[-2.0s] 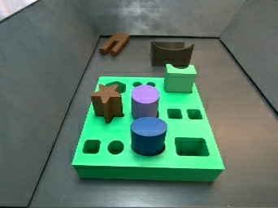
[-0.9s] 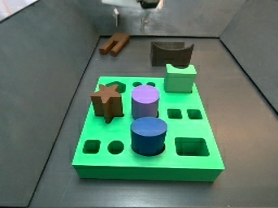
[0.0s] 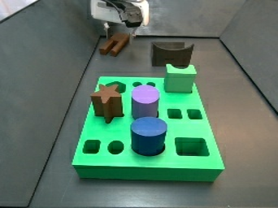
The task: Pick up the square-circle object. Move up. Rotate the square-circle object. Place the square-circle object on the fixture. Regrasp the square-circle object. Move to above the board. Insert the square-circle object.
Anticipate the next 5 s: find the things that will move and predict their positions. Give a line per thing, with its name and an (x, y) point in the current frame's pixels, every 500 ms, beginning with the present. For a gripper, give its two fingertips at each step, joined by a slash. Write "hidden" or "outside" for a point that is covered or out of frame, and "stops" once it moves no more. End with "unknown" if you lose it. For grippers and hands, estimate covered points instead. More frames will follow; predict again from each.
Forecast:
brown two-pronged square-circle object: (115, 44) (115, 44) (117, 44) (117, 45) (116, 45) (115, 42) (114, 37) (119, 27) (120, 24) stops
gripper: (131, 43)/(111, 39) (129, 45)/(109, 41) (128, 47)/(108, 42) (124, 47)/(112, 45) (123, 46)/(114, 44) (122, 48)/(113, 46) (122, 39)/(112, 38) (128, 30)/(118, 28) (128, 27)/(119, 25) (127, 28)/(120, 25) (125, 28)/(122, 24)

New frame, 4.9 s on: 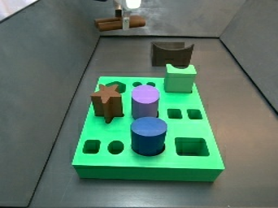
brown two-pronged square-circle object: (120, 23) (120, 23) (121, 23) (122, 23) (123, 24) (123, 24) (122, 31) (123, 45) (124, 50) stops
gripper: (125, 28)/(121, 25) (123, 28)/(123, 24) (121, 28)/(125, 25) (119, 28)/(127, 25) (118, 27)/(128, 26) (118, 26)/(129, 26) (117, 31)/(128, 31) (118, 47)/(128, 47) (113, 51)/(136, 51) (112, 35)/(136, 36) (110, 19)/(135, 19)

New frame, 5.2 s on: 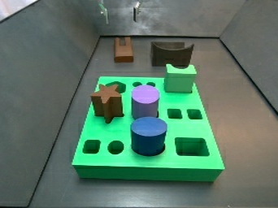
gripper: (110, 23)/(135, 22) (112, 26)/(133, 21) (115, 27)/(130, 20) (119, 28)/(126, 19) (124, 28)/(121, 19) (128, 27)/(117, 20) (132, 26)/(114, 20) (134, 25)/(111, 22) (135, 24)/(110, 23) (134, 34)/(110, 33) (134, 48)/(112, 47)

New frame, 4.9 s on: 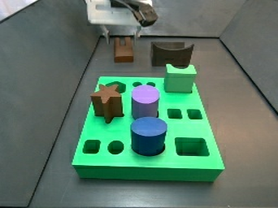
brown two-pronged square-circle object: (124, 50) (122, 50) (122, 42) (122, 29) (121, 11) hidden hidden hidden hidden (171, 6) (172, 14)
gripper: (134, 45)/(111, 44) (130, 53)/(117, 53) (129, 44)/(119, 44) (129, 32)/(118, 32) (129, 14)/(117, 14) outside outside outside outside (181, 5)/(167, 6) (184, 6)/(170, 6)

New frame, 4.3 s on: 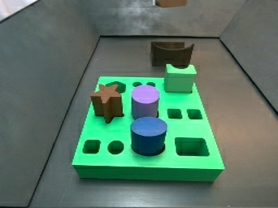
brown two-pronged square-circle object: (170, 2) (172, 11) (173, 20) (174, 28) (174, 43) (173, 47) stops
gripper: (175, 4)/(161, 5) (184, 6)/(171, 7) (184, 9)/(170, 9) (180, 35)/(168, 35) (180, 48)/(169, 48) (185, 48)/(163, 48) (191, 35)/(164, 34) (194, 14)/(164, 14) (179, 15)/(149, 14) (163, 15)/(133, 14) (149, 46)/(121, 40)

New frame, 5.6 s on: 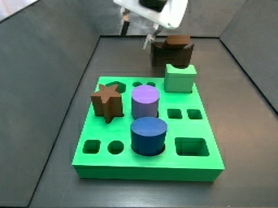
brown two-pronged square-circle object: (173, 48) (173, 48) (173, 48) (173, 48) (173, 48) (173, 48) (173, 48) (172, 39) (163, 20) (147, 6) (138, 1)
gripper: (146, 50)/(126, 38) (143, 51)/(130, 34) (140, 52)/(136, 30) (140, 51)/(140, 29) (151, 52)/(152, 29) (163, 52)/(162, 30) (171, 52)/(170, 30) (175, 36)/(174, 27) (163, 18)/(163, 8) outside outside

